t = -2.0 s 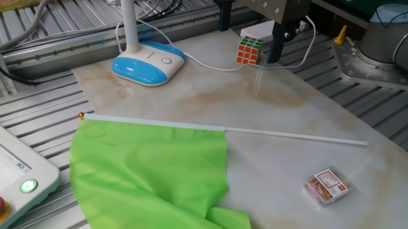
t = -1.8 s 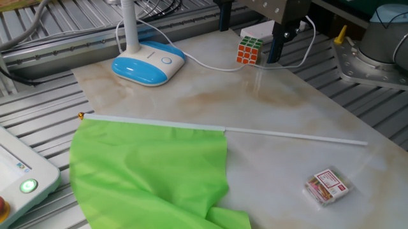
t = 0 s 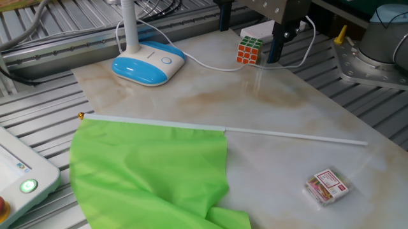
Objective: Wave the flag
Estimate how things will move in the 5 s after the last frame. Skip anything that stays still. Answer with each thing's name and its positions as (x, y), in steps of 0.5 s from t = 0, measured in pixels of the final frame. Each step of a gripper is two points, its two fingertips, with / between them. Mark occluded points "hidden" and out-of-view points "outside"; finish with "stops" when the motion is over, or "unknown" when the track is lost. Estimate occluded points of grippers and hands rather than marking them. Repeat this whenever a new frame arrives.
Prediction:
gripper: (269, 57)/(222, 28) (269, 57)/(222, 28) (269, 57)/(222, 28) (248, 47)/(246, 45) (252, 52)/(250, 50) (252, 55)/(251, 54) (252, 54)/(250, 52) (253, 51)/(251, 50) (253, 46)/(250, 44) (264, 33)/(255, 29) (274, 17)/(267, 13)

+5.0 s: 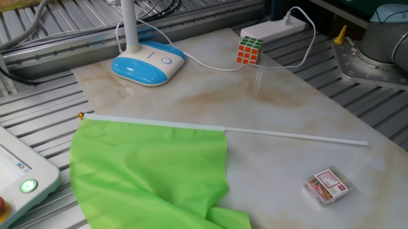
gripper: (278, 18)/(266, 10) (277, 9)/outside (279, 5)/outside outside (289, 3)/outside (286, 6)/outside (288, 9)/outside (286, 13)/(279, 3) (279, 15)/(270, 6) (280, 16)/(268, 8) (280, 20)/(263, 8)

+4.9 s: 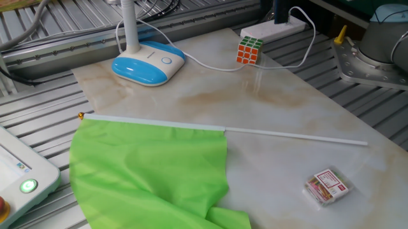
gripper: (281, 20)/(264, 8) (278, 20)/(262, 8) (286, 22)/(268, 10) (282, 40)/(267, 25) (270, 71)/(256, 54) (258, 95)/(245, 77) (252, 106)/(239, 88) (252, 107)/(238, 88) (264, 104)/(249, 86) stops

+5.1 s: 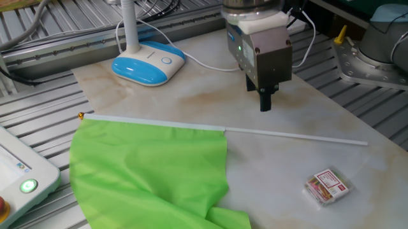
gripper: (265, 106)/(251, 87) (264, 117)/(251, 98) (261, 125)/(249, 106) (255, 135)/(244, 115) (252, 141)/(242, 121) (246, 142)/(243, 121) (244, 137)/(242, 123) (244, 136)/(243, 125) (245, 133)/(244, 126) stops

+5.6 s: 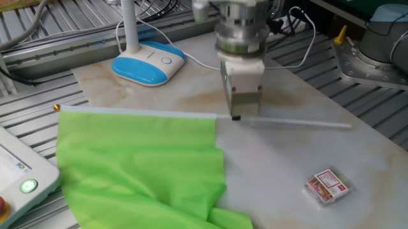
green flag on white pole: (151, 174) (146, 166) (144, 160) (142, 157) (141, 156) (141, 156) (148, 158) (151, 161) (151, 161) (150, 162) (150, 156)
gripper: (234, 116)/(234, 114) (237, 100)/(236, 98) (243, 87)/(242, 85) (244, 84)/(243, 82) (243, 82)/(242, 80) (243, 82)/(242, 79) (252, 82)/(251, 80) (255, 80)/(253, 78) (254, 81)/(253, 79) (252, 82)/(251, 80) (253, 78)/(252, 76)

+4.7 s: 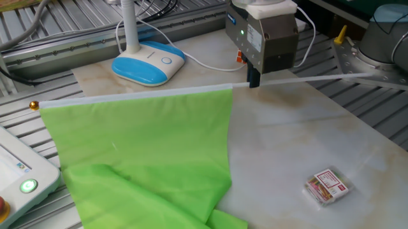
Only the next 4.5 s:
green flag on white pole: (150, 162) (151, 152) (153, 134) (159, 110) (167, 93) (172, 85) (169, 84) (157, 84) (144, 84) (143, 84)
gripper: (252, 82)/(251, 80) (254, 72)/(253, 70) (262, 37)/(260, 35) outside outside outside outside outside outside outside

